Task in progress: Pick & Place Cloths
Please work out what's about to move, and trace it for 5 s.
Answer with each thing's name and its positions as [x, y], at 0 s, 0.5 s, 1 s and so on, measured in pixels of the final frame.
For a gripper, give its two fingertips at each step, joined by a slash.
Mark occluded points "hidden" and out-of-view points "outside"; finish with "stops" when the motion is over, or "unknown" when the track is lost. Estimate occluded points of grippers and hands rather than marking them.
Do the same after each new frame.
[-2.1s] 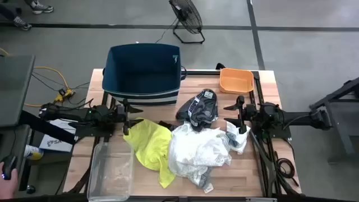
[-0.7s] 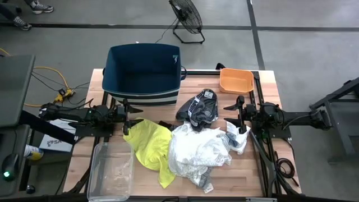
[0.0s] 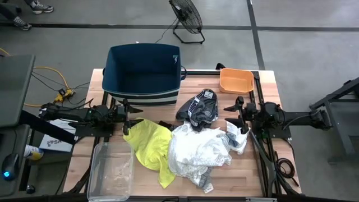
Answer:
robot's right gripper: [225, 119]/[223, 110] [224, 107]/[225, 102] [223, 98]/[225, 94] [212, 103]/[215, 97] [204, 110]/[206, 101] [202, 107]/[209, 99] [199, 106]/[208, 101] [198, 110]/[208, 106] [206, 112]/[217, 107] [199, 108]/[209, 106] [196, 109]/[206, 107]

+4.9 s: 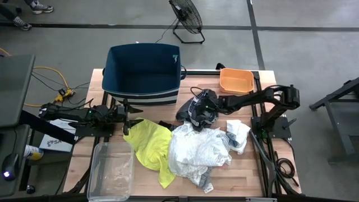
dark gray boxer briefs: [199, 109] [197, 110] [198, 110] [199, 111] [201, 106] [202, 105] [201, 106] [194, 108] [191, 109] [194, 103] [184, 103]
robot's left gripper: [143, 111]/[144, 119] [143, 111]/[144, 119] [143, 111]/[144, 119] [143, 111]/[144, 119] [143, 111]/[144, 119] [143, 111]/[144, 118] [142, 112]/[140, 121] [152, 108]/[151, 118] [169, 103]/[168, 120] [171, 89]/[175, 106] [176, 91]/[178, 108]
robot's right gripper: [197, 108]/[207, 106] [195, 110]/[204, 108] [201, 110]/[203, 109] [202, 106]/[202, 106] [205, 97]/[205, 97] [204, 96]/[204, 96] [203, 99]/[203, 99] [195, 104]/[195, 104] [194, 103]/[194, 103] [196, 95]/[196, 95] [179, 94]/[179, 94]

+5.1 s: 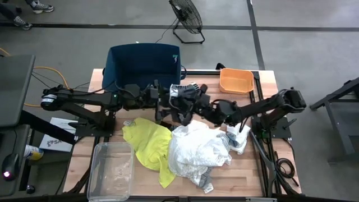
dark gray boxer briefs: [181, 103] [177, 105] [177, 106] [175, 107] [164, 111] [135, 125] [115, 144] [108, 158] [108, 167] [109, 173] [110, 176]
robot's left gripper: [176, 91]/[178, 108] [177, 93]/[178, 111] [178, 100]/[178, 107] [177, 104]/[177, 105] [164, 107]/[163, 108] [138, 122]/[138, 124] [119, 142]/[118, 143] [109, 158]/[109, 159] [117, 162]/[117, 163] [114, 169]/[115, 170] [113, 168]/[113, 169]
robot's right gripper: [175, 96]/[175, 96] [169, 99]/[169, 99] [169, 99]/[169, 99] [172, 98]/[173, 96] [181, 104]/[189, 94] [189, 108]/[199, 98] [195, 116]/[205, 105] [192, 118]/[201, 107] stops

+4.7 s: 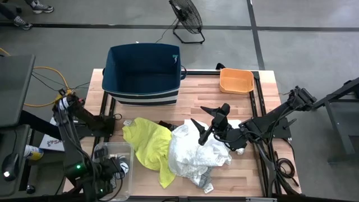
dark gray boxer briefs: [109, 176] [111, 176] [115, 173] stops
robot's left gripper: [114, 170]/[115, 171] [115, 169]/[115, 170] [121, 165]/[121, 166] [117, 163]/[117, 166] [117, 157]/[117, 171] [129, 127]/[132, 144] [132, 107]/[138, 123] stops
robot's right gripper: [192, 118]/[201, 107] [192, 119]/[201, 108] [192, 119]/[201, 108] [192, 119]/[200, 108] [191, 120]/[199, 109] [190, 134]/[195, 121] [197, 144]/[200, 132] [193, 149]/[197, 134] [189, 150]/[193, 136] [189, 138]/[193, 131] [189, 134]/[190, 133]

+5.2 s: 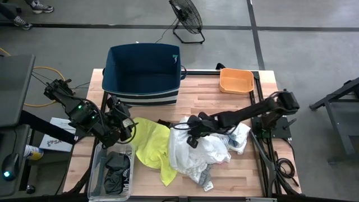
white shirt: [195, 148] [188, 131] [191, 115] [191, 103] [200, 88] [201, 95] [202, 102] [203, 107] [203, 113] [203, 116] [198, 111]
robot's left gripper: [132, 107]/[139, 122] [135, 108]/[141, 124] [143, 106]/[149, 123] [159, 101]/[164, 119] [183, 93]/[187, 111] [189, 83]/[196, 99] [197, 95]/[198, 113] [201, 103]/[199, 121] [202, 106]/[201, 117] [202, 110]/[202, 112] [199, 108]/[199, 110]
robot's right gripper: [188, 131]/[188, 131] [188, 115]/[188, 114] [198, 100]/[198, 100] [201, 92]/[201, 91] [205, 77]/[206, 76] [199, 90]/[199, 90] [195, 98]/[195, 98] [193, 98]/[193, 97] [193, 99]/[193, 98] [193, 99]/[193, 98] [200, 98]/[207, 87]

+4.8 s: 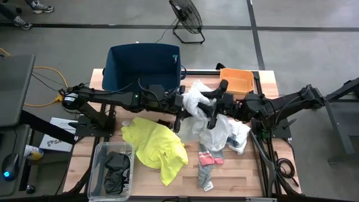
white shirt: [203, 116] [191, 104] [173, 88] [155, 71] [137, 54] [140, 64] [143, 74] [147, 81] stops
robot's left gripper: [201, 111]/[201, 112] [189, 98]/[189, 100] [159, 76]/[159, 77] [135, 52]/[136, 54] [137, 39]/[138, 40] [137, 50]/[138, 51] [144, 67]/[145, 67] [150, 76]/[151, 76] [152, 82]/[152, 83] [149, 83]/[154, 85] [148, 76]/[154, 79]
robot's right gripper: [194, 101]/[197, 93] [205, 99]/[215, 85] stops

